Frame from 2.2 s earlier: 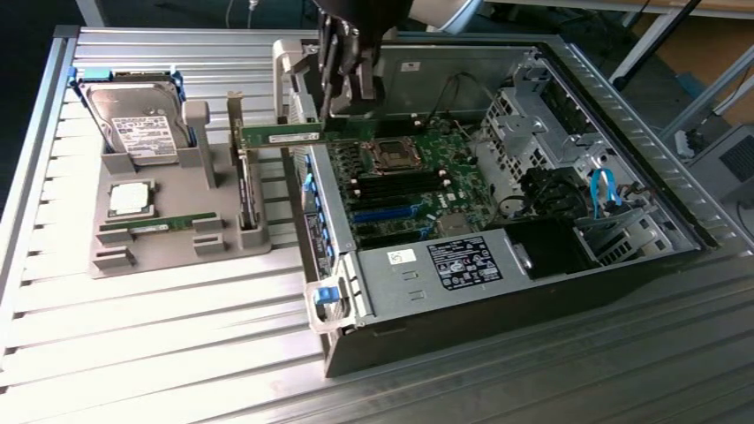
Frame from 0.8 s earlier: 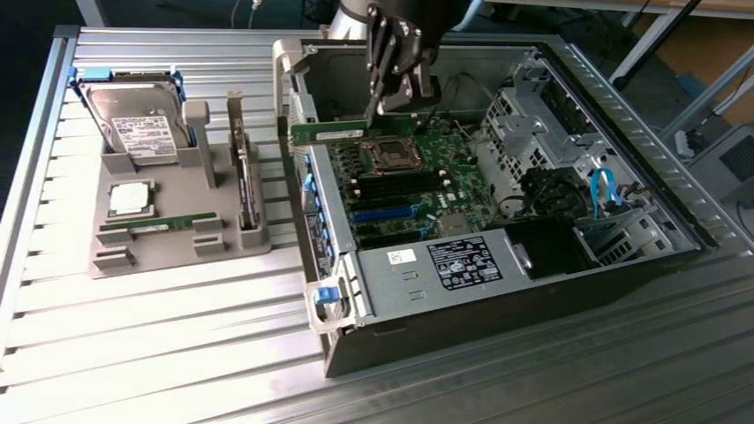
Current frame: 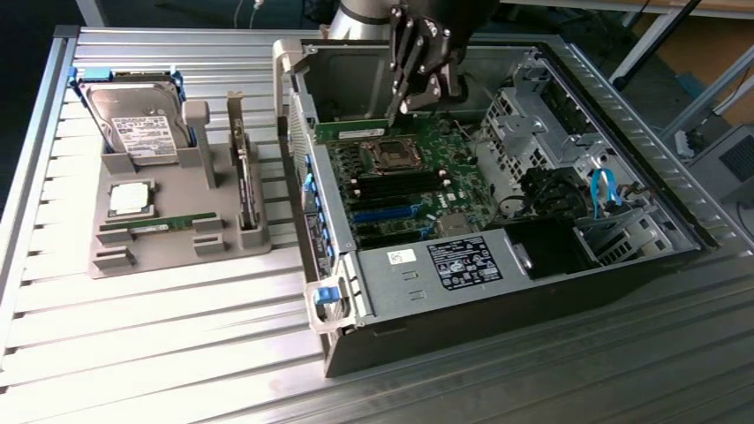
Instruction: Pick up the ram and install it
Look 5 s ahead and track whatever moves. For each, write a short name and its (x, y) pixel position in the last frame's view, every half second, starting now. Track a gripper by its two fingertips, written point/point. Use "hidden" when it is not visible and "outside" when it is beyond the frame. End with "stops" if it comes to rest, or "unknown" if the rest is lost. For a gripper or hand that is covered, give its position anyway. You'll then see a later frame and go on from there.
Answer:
green RAM stick: (352, 130) (370, 129) (388, 128) (405, 128) (416, 128) (415, 130) (413, 135) (411, 141) stops
gripper: (373, 134)/(374, 135) (397, 132)/(397, 133) (415, 131)/(415, 132) (428, 130)/(429, 131) (435, 129)/(436, 131) (435, 131)/(435, 132) (432, 137)/(433, 138) (430, 143)/(430, 144) stops

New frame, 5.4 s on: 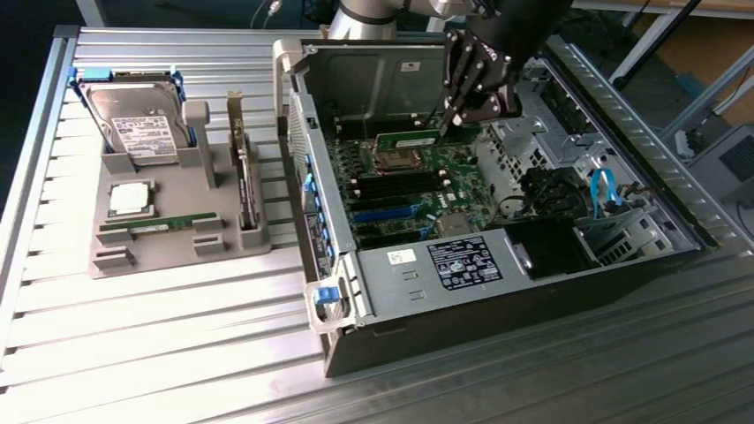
green RAM stick: (408, 140) (404, 134) (401, 127) (397, 121) (397, 121) (397, 121) (397, 121) (395, 129) (393, 136) (391, 142) (389, 149)
gripper: (425, 142)/(426, 143) (422, 135)/(423, 137) (418, 128)/(418, 129) (415, 123)/(416, 124) (415, 123)/(416, 124) (415, 123)/(416, 124) (415, 123)/(416, 124) (413, 129)/(414, 130) (410, 137)/(411, 138) (408, 145)/(408, 146) (405, 152)/(405, 153)

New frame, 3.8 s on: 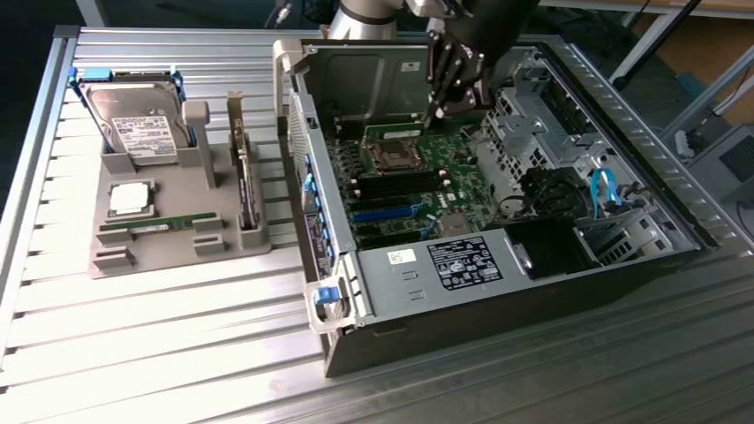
green RAM stick: (394, 133) (392, 140) (390, 146) (388, 153) (387, 158) (386, 162) (386, 167) (386, 169) stops
gripper: (412, 133)/(412, 134) (409, 142)/(409, 143) (406, 149)/(406, 150) (404, 156)/(404, 157) (402, 162)/(402, 163) (400, 166)/(401, 167) (399, 169)/(399, 170) (398, 172)/(398, 174) stops

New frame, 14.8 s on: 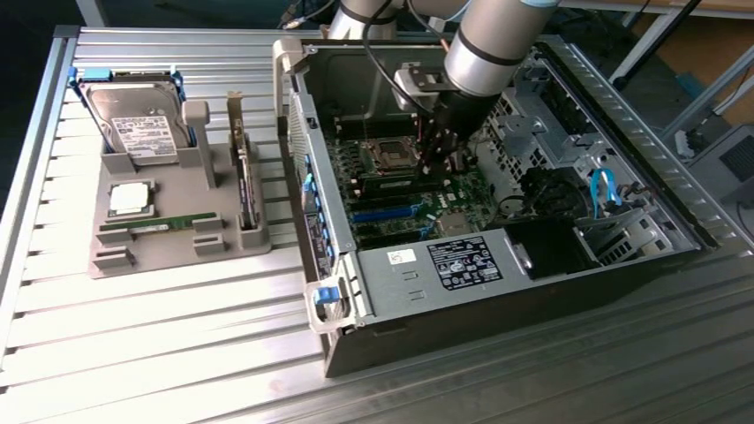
gripper: (404, 185)/(404, 186) (403, 186)/(404, 187) (403, 187)/(403, 188) (402, 189)/(403, 190) (402, 189)/(403, 190) (401, 185)/(404, 193) (401, 185)/(404, 193) (402, 181)/(405, 190) (405, 175)/(408, 183) (408, 167)/(411, 176) (412, 157)/(415, 166)

